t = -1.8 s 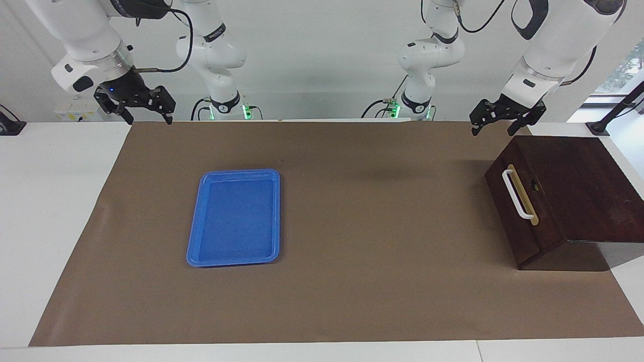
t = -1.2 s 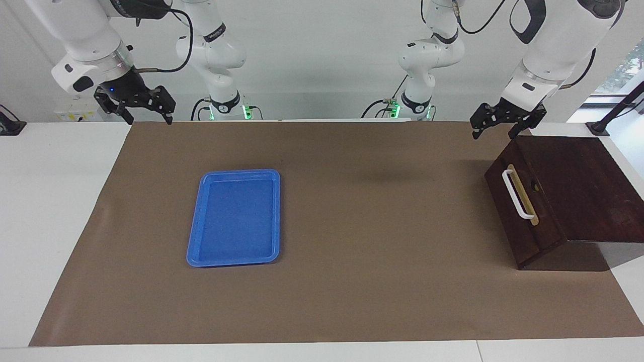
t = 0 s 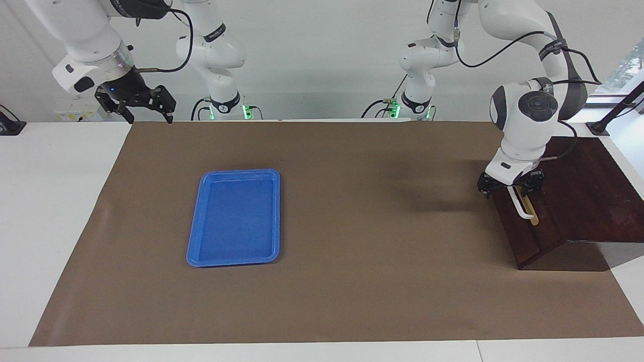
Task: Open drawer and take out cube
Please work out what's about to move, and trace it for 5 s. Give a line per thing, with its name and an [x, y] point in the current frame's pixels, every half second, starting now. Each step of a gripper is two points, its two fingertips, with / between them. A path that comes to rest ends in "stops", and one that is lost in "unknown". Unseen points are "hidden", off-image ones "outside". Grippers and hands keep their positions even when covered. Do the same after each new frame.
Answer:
yellow cube: hidden hidden hidden [522, 194] [508, 194] stops
wooden drawer with white handle: [551, 197] [551, 197] [548, 197] [532, 197] [513, 197] stops
robot's left gripper: [489, 196]/[523, 194] [486, 200]/[518, 198] [483, 201]/[515, 199] [458, 202]/[490, 202] [445, 200]/[477, 202] [446, 186]/[480, 186] [475, 182]/[501, 168] [513, 193]/[520, 169] [526, 204]/[516, 178] [521, 205]/[511, 179] [519, 207]/[508, 182]
robot's right gripper: [133, 121]/[169, 121] [133, 120]/[170, 120] [135, 120]/[171, 120] [136, 120]/[172, 120] [136, 120]/[172, 120] [136, 120]/[172, 120] [136, 120]/[172, 120] [135, 120]/[171, 120] [135, 120]/[171, 120] [135, 120]/[171, 120] [162, 124]/[187, 129]

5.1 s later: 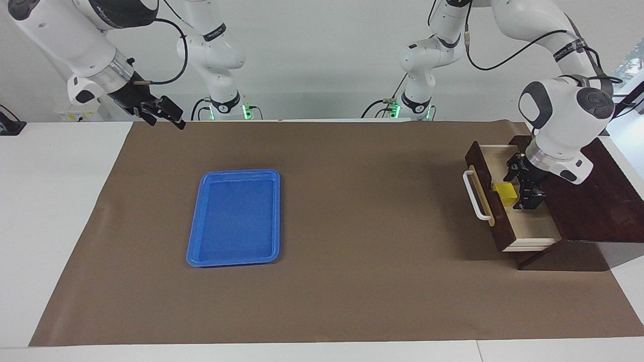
yellow cube: [506, 193] [506, 194] [479, 179] [434, 172] [402, 177] [394, 183] [389, 183] stops
robot's left gripper: [517, 206]/[508, 184] [516, 203]/[510, 188] [513, 182]/[507, 166] [443, 179]/[436, 164] [411, 185]/[402, 170] [407, 190]/[399, 176] [400, 189]/[393, 175] [399, 190]/[392, 175] stops
robot's right gripper: [172, 125]/[193, 133] [208, 129]/[217, 146] [257, 149]/[262, 172] [306, 155]/[312, 178] [336, 160]/[341, 183] [356, 176]/[361, 201] [369, 180]/[375, 206] [372, 175]/[380, 200] [377, 171]/[385, 196] [375, 173]/[383, 197] [379, 181]/[384, 195]

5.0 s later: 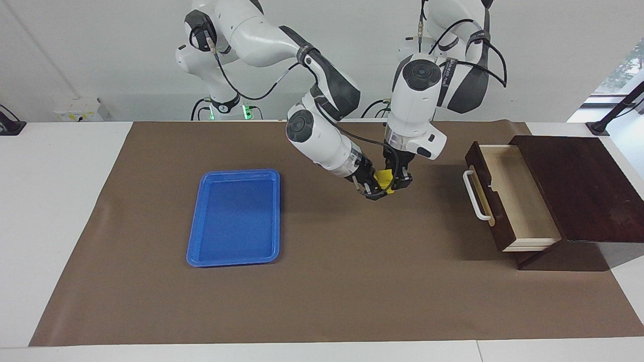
yellow cube: [384, 182] [384, 182] [382, 185] [345, 201] [298, 213] [251, 202] [253, 191] [261, 187] stops
wooden drawer with white handle: [511, 197] [511, 197] [511, 197] [511, 197] [511, 197] [516, 197] [539, 197] [550, 197] stops
robot's left gripper: [395, 189]/[389, 174] [395, 189]/[389, 175] [399, 192]/[389, 167] [426, 200]/[419, 174] [467, 206]/[462, 180] [489, 211]/[485, 186] [516, 212]/[512, 186] [529, 211]/[526, 186] [509, 211]/[508, 186] [487, 168]/[502, 150] [480, 141]/[509, 134]
robot's right gripper: [379, 181]/[384, 195] [379, 181]/[384, 196] [376, 184]/[381, 199] [337, 203]/[339, 220] [271, 213]/[271, 230] [237, 201]/[238, 216] [250, 191]/[251, 204] [264, 186]/[265, 197] [263, 184]/[265, 195] [263, 183]/[265, 194] [261, 181]/[261, 202]

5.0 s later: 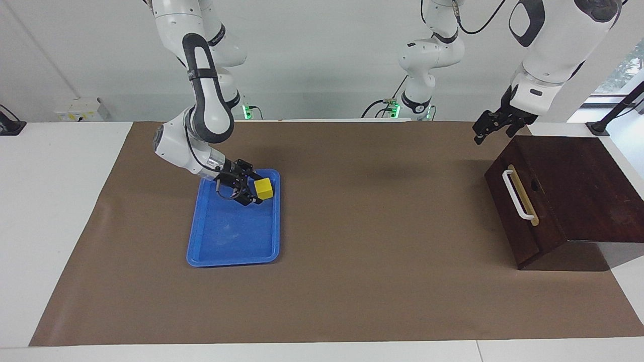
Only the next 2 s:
robot's left gripper: [479, 141]/[508, 134] [467, 138]/[497, 135] [464, 139]/[495, 136] [459, 142]/[490, 142] [457, 141]/[489, 143]
robot's right gripper: [261, 181]/[261, 202] [239, 178]/[246, 195] [169, 161]/[197, 168] [124, 126]/[162, 129] [127, 131]/[164, 132]

